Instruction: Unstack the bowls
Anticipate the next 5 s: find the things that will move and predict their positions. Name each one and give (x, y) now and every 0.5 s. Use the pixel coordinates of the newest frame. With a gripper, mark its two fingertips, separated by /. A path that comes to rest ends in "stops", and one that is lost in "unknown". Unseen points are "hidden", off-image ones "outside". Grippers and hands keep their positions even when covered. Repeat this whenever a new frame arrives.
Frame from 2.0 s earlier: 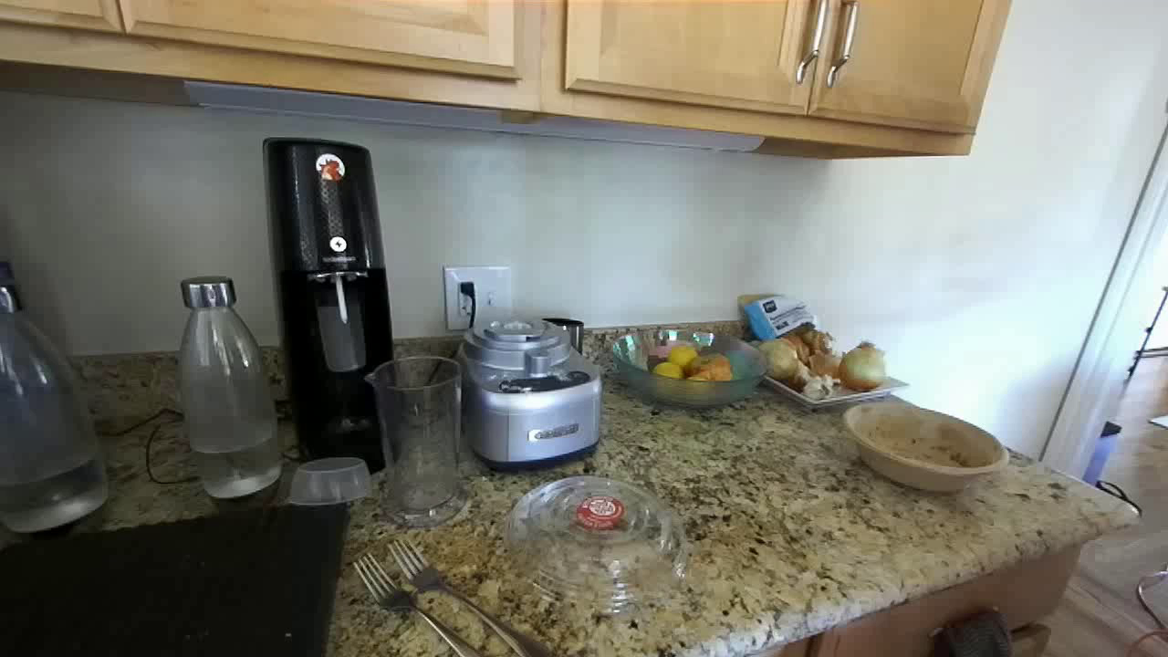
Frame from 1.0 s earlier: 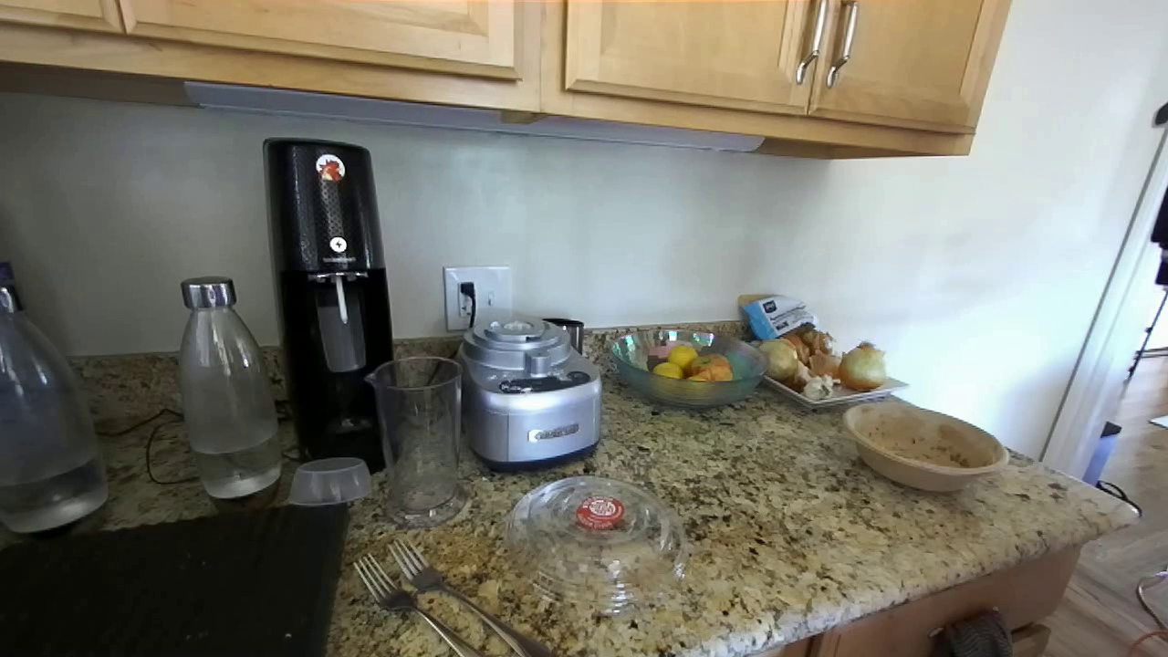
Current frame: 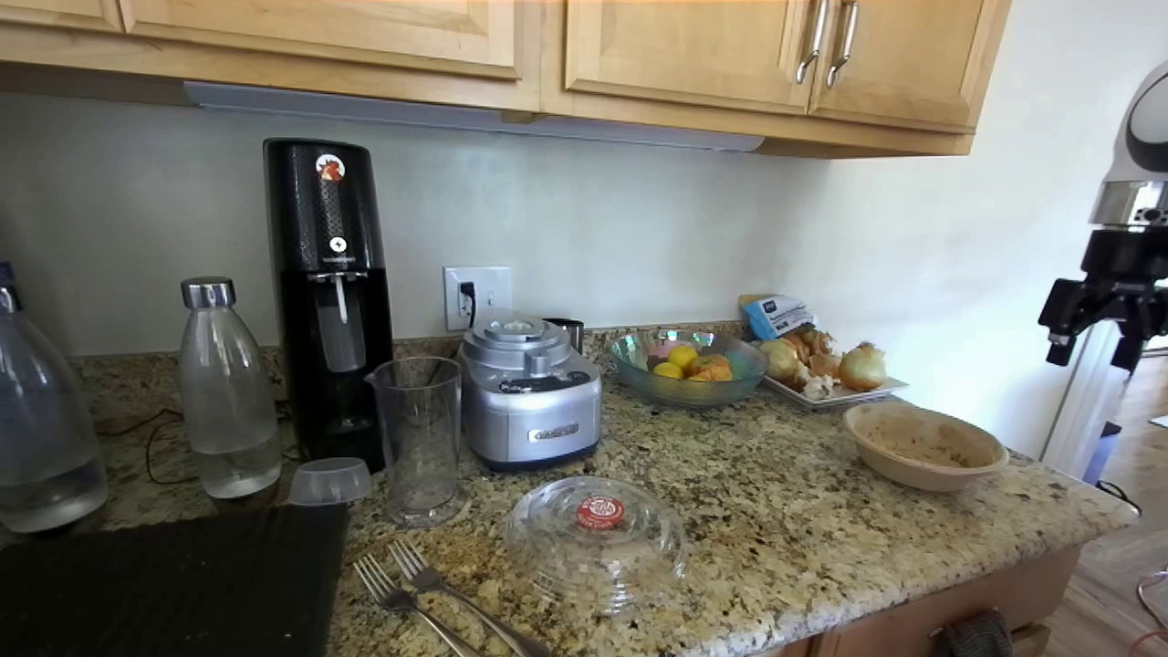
gripper: (1117, 366)/(1058, 364) (1113, 367)/(1053, 364) (1084, 418)/(1016, 402) (1046, 432)/(980, 404) (1038, 435)/(973, 407) (1036, 444)/(970, 417) (1027, 451)/(964, 426) (1008, 451)/(965, 433) (1010, 454)/(965, 435) (992, 449)/(979, 443) (992, 448)/(986, 446)

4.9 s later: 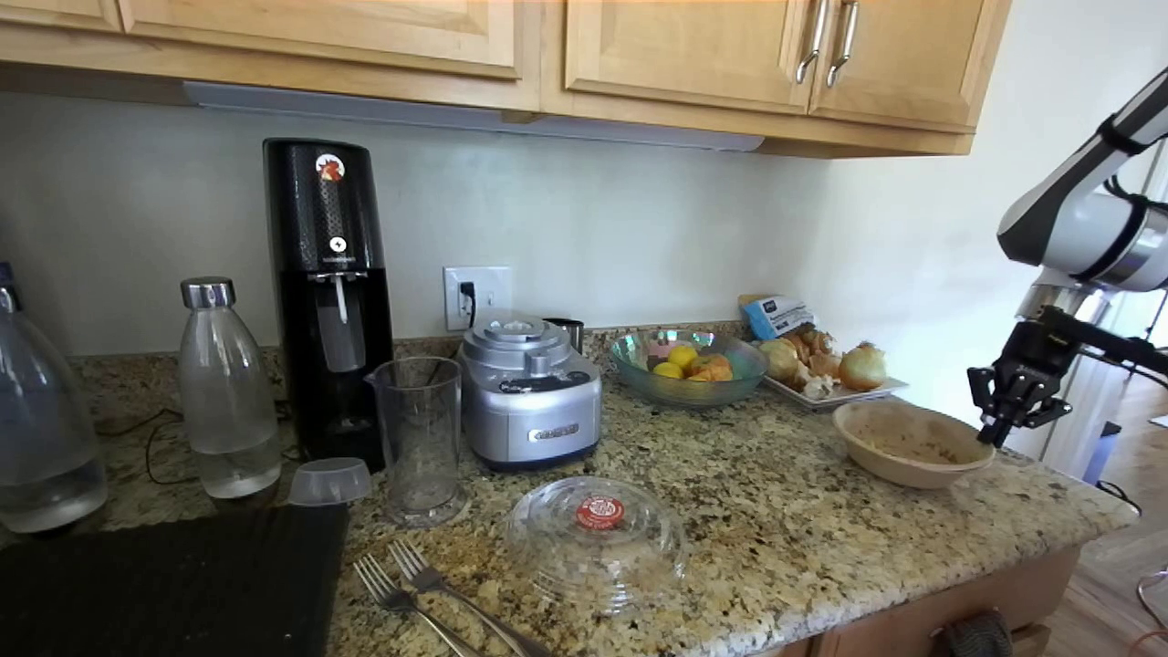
beige paper bowl with food scraps: (914, 442) (919, 444) (920, 446) (922, 446) (921, 440) (918, 427) (923, 423) (934, 428) stops
gripper: (992, 448)/(985, 445) (991, 449)/(988, 448) (995, 451)/(993, 450) (999, 445)/(996, 443) (998, 430)/(995, 428) (991, 407)/(989, 405) (998, 404)/(995, 402) (1010, 408)/(1004, 405) (1026, 415)/(994, 398) (1035, 413)/(985, 386) (1016, 416)/(981, 396)

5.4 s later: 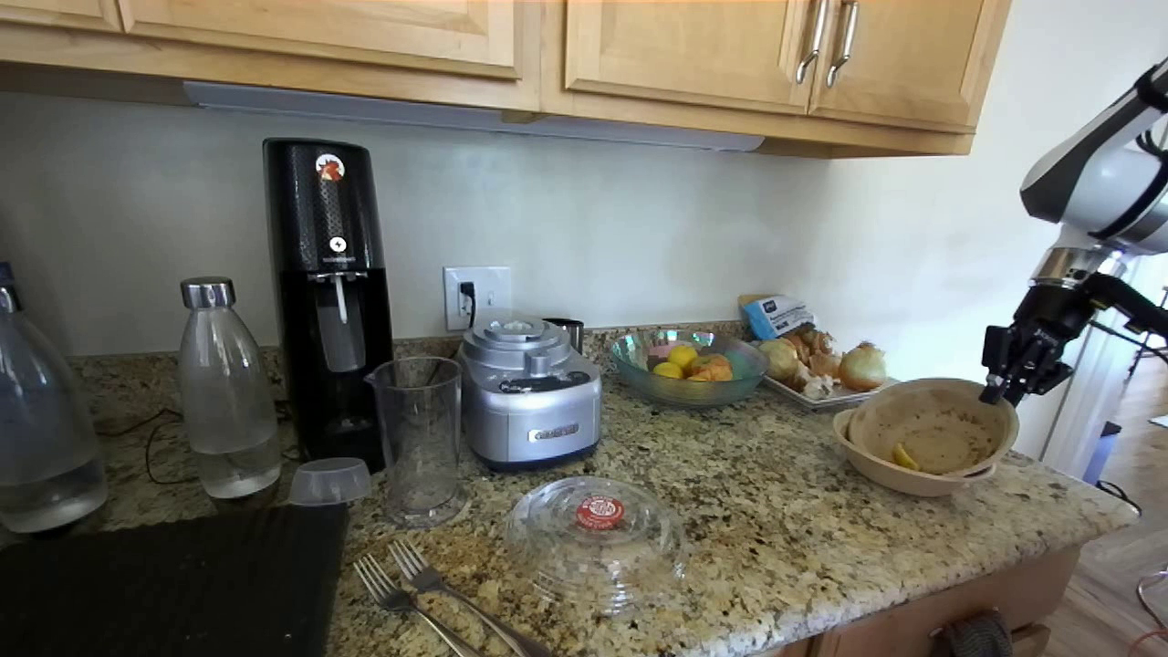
beige paper bowl with food scraps: (934, 431) (933, 420) (933, 409) (924, 394) (903, 416) (863, 441) (823, 466) (787, 465) (763, 456) stops
gripper: (1003, 414)/(987, 405) (996, 410)/(994, 409) (999, 401)/(997, 399) (990, 388)/(988, 387) (973, 412)/(971, 410) (956, 454)/(954, 452) (899, 470)/(897, 468) (857, 472)/(855, 471) (828, 463)/(827, 462) (827, 467)/(826, 465) (847, 472)/(827, 456)

